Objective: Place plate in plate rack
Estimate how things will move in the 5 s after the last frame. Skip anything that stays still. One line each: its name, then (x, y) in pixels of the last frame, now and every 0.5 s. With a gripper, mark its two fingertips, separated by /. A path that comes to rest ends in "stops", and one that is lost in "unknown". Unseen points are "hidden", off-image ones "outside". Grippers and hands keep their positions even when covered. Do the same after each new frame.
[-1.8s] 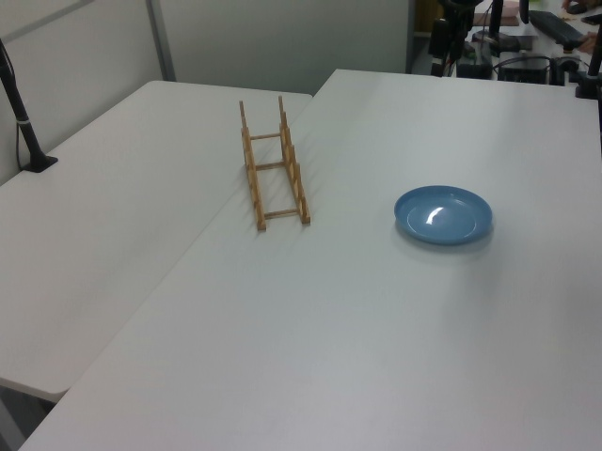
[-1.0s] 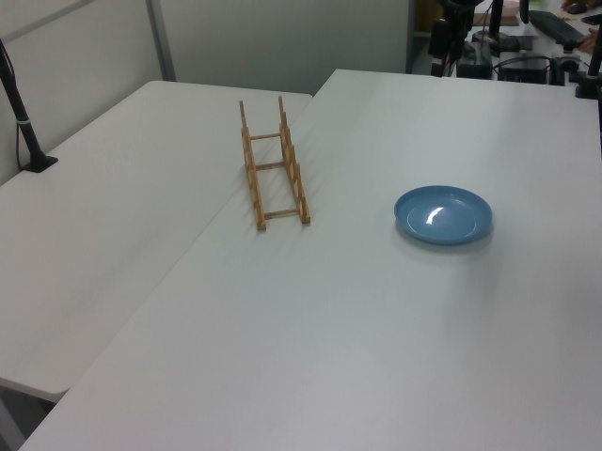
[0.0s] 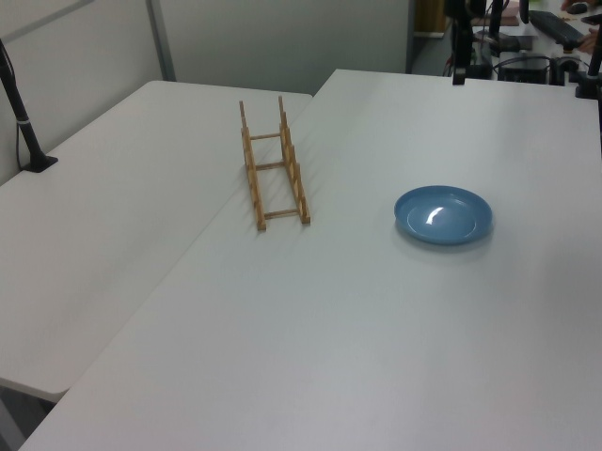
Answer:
blue plate: (443, 215) (443, 215) (443, 215) (443, 215) (443, 215) (436, 215) (428, 209) (408, 177) (379, 131) (341, 69) (322, 50)
gripper: (456, 67)/(457, 85) (457, 123)/(459, 142) (461, 153)/(460, 171) (463, 169)/(453, 185) (459, 183)/(450, 196) (448, 194)/(446, 197) (441, 185)/(440, 187) (432, 165)/(432, 165) (399, 104)/(399, 105) (364, 37)/(363, 38) (354, 15)/(353, 16)

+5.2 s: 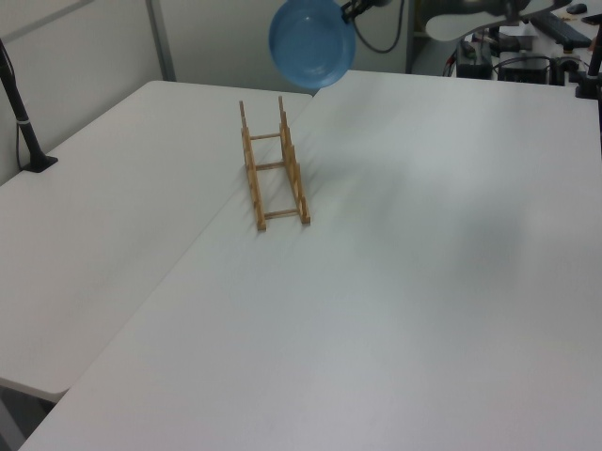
blue plate: (312, 41) (292, 40) (277, 45) (268, 66) (264, 83) (262, 100) stops
gripper: (347, 18)/(346, 19) (331, 19)/(329, 19) (314, 23)/(313, 24) (304, 44)/(302, 44) (298, 58)/(297, 59) (298, 71)/(293, 74) (305, 49)/(276, 69) (327, 12)/(289, 15) (393, 53)/(348, 56) (461, 76)/(415, 86) (479, 62)/(451, 76)

